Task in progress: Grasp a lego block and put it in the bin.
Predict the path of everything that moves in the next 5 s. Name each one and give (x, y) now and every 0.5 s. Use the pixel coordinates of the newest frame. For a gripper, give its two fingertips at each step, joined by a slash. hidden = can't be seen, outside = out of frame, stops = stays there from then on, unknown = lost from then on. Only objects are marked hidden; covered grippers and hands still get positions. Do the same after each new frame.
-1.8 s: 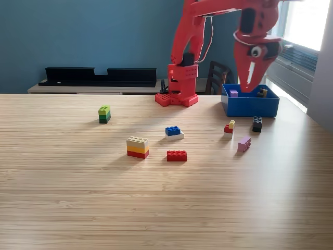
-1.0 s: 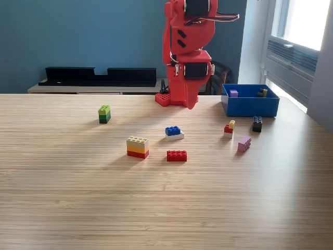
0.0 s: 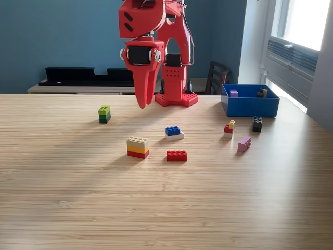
tan, yellow and red lego stack: (138, 147) (138, 147) (137, 147) (135, 146) (133, 145) (177, 121) (222, 97) (267, 73) (257, 84) (246, 99) (246, 100)
gripper: (148, 106)/(145, 108) (147, 112)/(137, 117) (144, 139)/(135, 147) (143, 146)/(137, 153) (137, 143)/(135, 145) (148, 142)/(146, 145) (211, 78)/(213, 78) (265, 75)/(269, 75) (259, 76)/(263, 76) (266, 72)/(281, 73) (230, 80)/(230, 81)

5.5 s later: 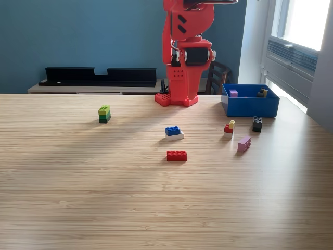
blue and white lego stack: (174, 133) (174, 133) (174, 133) (174, 133) (173, 134) (171, 132) (170, 127) (188, 111) (229, 82) (252, 82) (247, 94)
gripper: (191, 100)/(191, 100) (189, 101)/(189, 101) (189, 108)/(189, 108) (183, 119)/(190, 128) (175, 125)/(183, 136) (171, 133)/(178, 142) (166, 135)/(168, 137) (168, 106)/(168, 108) (226, 87)/(229, 88) (250, 80)/(255, 80) (248, 80)/(266, 84)

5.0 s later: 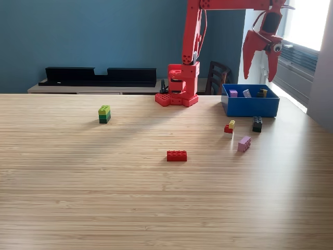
gripper: (248, 80)/(266, 84) (251, 79)/(252, 79) (210, 96)/(211, 96) (209, 100)/(209, 101) (199, 103)/(200, 103) (195, 109)/(195, 109) (231, 112)/(232, 113) (235, 113)/(255, 117) (236, 112)/(257, 117) (236, 113)/(255, 117) (233, 117)/(254, 120)

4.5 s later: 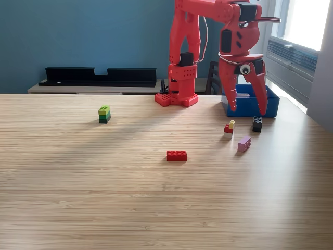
pink lego brick: (244, 144) (244, 144) (244, 144) (242, 144) (238, 136) (242, 115) (255, 83) (263, 72) (254, 88) (248, 97) (247, 97)
gripper: (236, 113)/(255, 117) (233, 117)/(254, 120) (231, 135)/(250, 142) (234, 147)/(247, 154) (236, 141)/(238, 143) (241, 123)/(243, 124) (255, 81)/(258, 81) (261, 80)/(264, 80) (258, 77)/(261, 77) (255, 81)/(274, 84) (243, 89)/(260, 93)

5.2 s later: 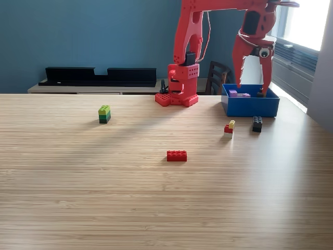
black lego block: (257, 124) (257, 124) (257, 124) (257, 124) (257, 124) (259, 121) (267, 106) (267, 96) (259, 97) (255, 97) hidden
gripper: (241, 90)/(258, 94) (236, 95)/(253, 100) (254, 95)/(275, 98) (251, 105)/(276, 107) (249, 128)/(271, 134) (260, 131)/(265, 133) (265, 109)/(270, 111) (270, 84)/(275, 85) (256, 78)/(260, 79) (252, 79)/(270, 81) (256, 82)/(263, 83)

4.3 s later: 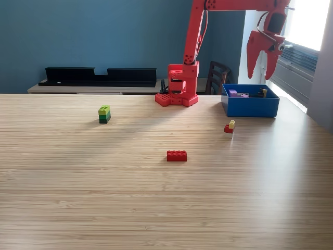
gripper: (252, 80)/(263, 81) (252, 82)/(266, 84) (241, 86)/(241, 86) (223, 92)/(223, 93) (221, 94)/(222, 94) (217, 96)/(218, 96) (162, 105)/(162, 105) (119, 102)/(111, 104) (121, 106)/(99, 111) (125, 110)/(104, 115) (119, 108)/(100, 113)

